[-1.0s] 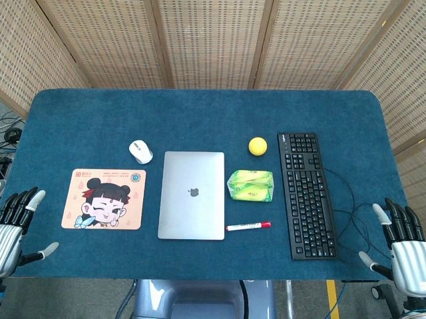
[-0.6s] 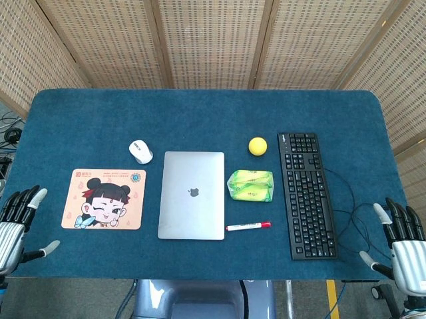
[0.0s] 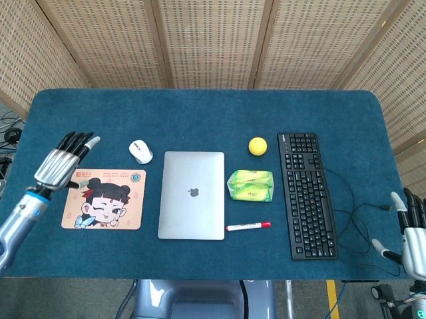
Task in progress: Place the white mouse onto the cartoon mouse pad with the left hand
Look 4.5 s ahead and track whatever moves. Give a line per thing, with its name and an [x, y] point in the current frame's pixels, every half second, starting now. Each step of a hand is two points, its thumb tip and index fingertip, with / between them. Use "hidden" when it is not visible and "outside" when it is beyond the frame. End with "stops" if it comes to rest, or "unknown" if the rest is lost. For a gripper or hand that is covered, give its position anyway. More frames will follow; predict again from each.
white computer mouse: [140, 152] [140, 152] [140, 152] [140, 152] [137, 150] [120, 169] [99, 200] [95, 206] [104, 199] [106, 200]
left robot hand: [88, 182]/[99, 138] [127, 167]/[148, 131] [133, 167]/[158, 136] [136, 164]/[154, 141] [135, 158]/[149, 139] [115, 177]/[133, 159] [96, 205]/[116, 193] [94, 212]/[112, 203] [101, 207]/[122, 198] [97, 203]/[130, 190]
right robot hand: [373, 241]/[393, 193] [380, 236]/[401, 190] [385, 235]/[408, 190] [386, 234]/[409, 189] [385, 234]/[408, 189] [382, 235]/[405, 189] [380, 235]/[402, 190] [379, 235]/[400, 190] [382, 235]/[404, 190] [377, 236]/[399, 191]

